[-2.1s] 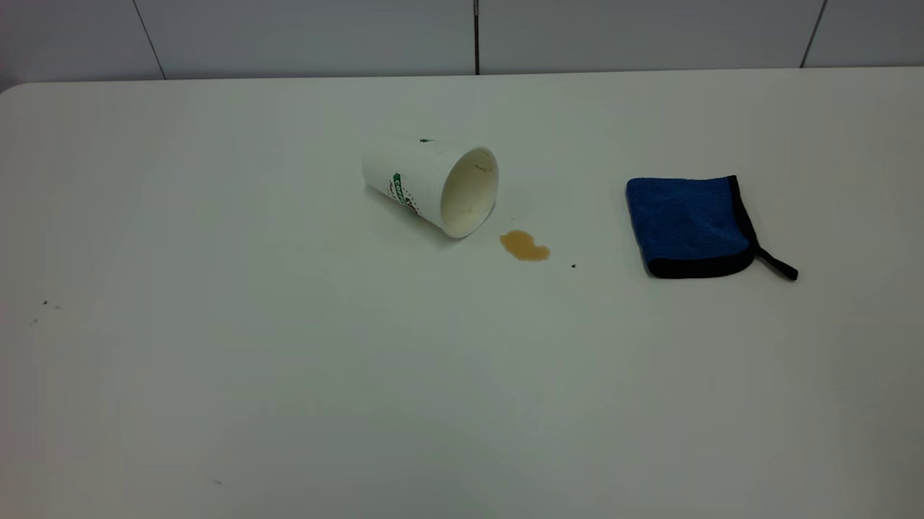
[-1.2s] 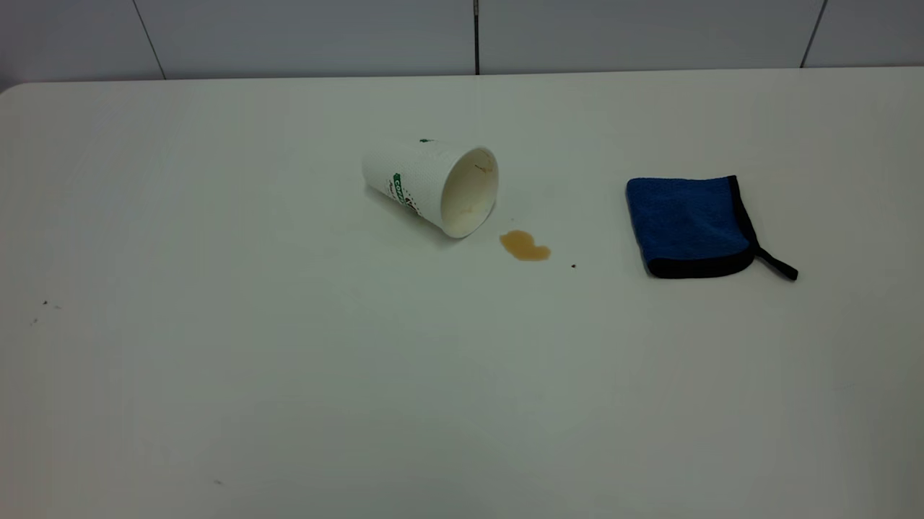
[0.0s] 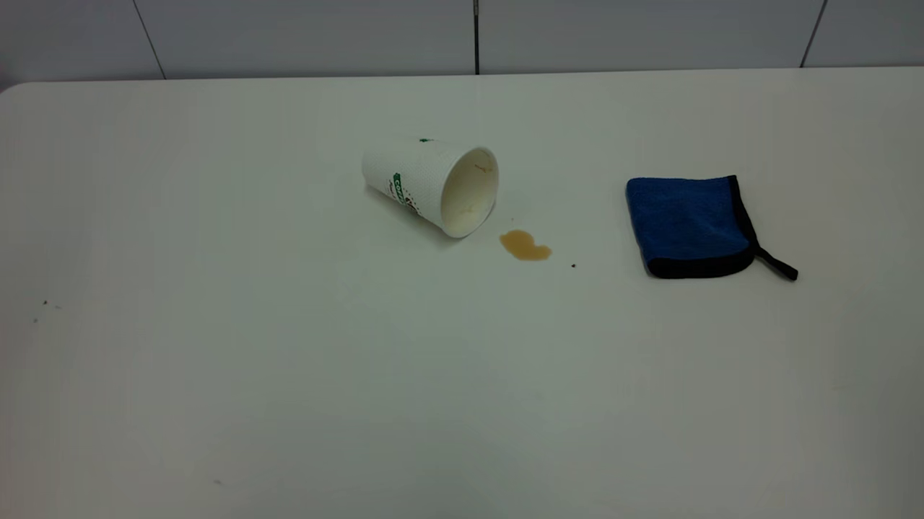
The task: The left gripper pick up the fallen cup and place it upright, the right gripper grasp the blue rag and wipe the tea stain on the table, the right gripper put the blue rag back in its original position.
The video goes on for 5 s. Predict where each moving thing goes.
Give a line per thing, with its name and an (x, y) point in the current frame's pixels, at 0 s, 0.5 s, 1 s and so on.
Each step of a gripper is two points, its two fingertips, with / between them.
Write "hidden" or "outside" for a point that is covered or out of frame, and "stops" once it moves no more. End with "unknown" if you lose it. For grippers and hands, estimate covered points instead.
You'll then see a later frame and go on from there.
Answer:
white paper cup: (432, 186) (432, 186) (432, 186) (432, 186) (432, 186) (432, 186) (431, 185) (416, 173) (354, 121) (363, 150) (369, 171)
robot's left gripper: outside outside (269, 95)/(336, 118) (398, 107)/(452, 146) (445, 130)/(492, 171) (439, 128)/(483, 171) (426, 145)/(463, 188) (423, 137)/(429, 144) (316, 75)/(317, 75) (324, 103)/(325, 103) (335, 142)/(336, 142)

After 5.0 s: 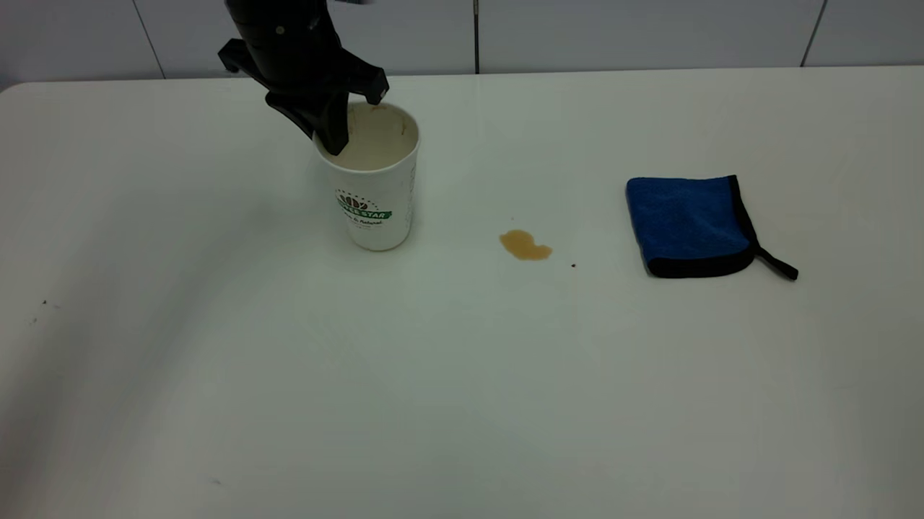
robot's left gripper: (335, 144)/(336, 144) (326, 149)/(347, 154) outside outside outside outside outside stops

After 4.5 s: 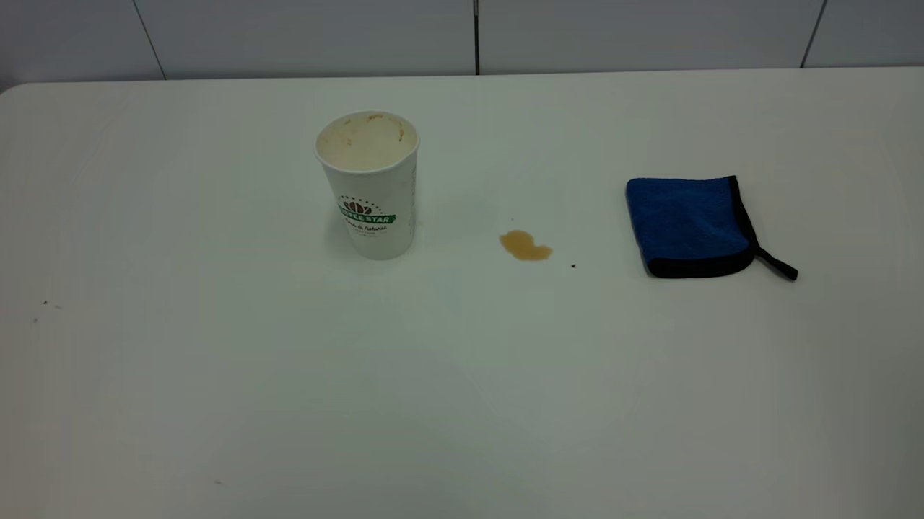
blue rag with black trim: (694, 228) (694, 228) (694, 228) (694, 228) (694, 228) (607, 224) (515, 241) (577, 269) (684, 246) (760, 225) (751, 229)
robot's right gripper: outside outside (759, 139)/(820, 125) (680, 198)/(728, 179) (669, 218)/(710, 201) (621, 201)/(624, 200) (493, 231)/(495, 229) (551, 282)/(553, 280) (747, 213)/(750, 212) (728, 214)/(753, 207) (770, 21)/(829, 15)

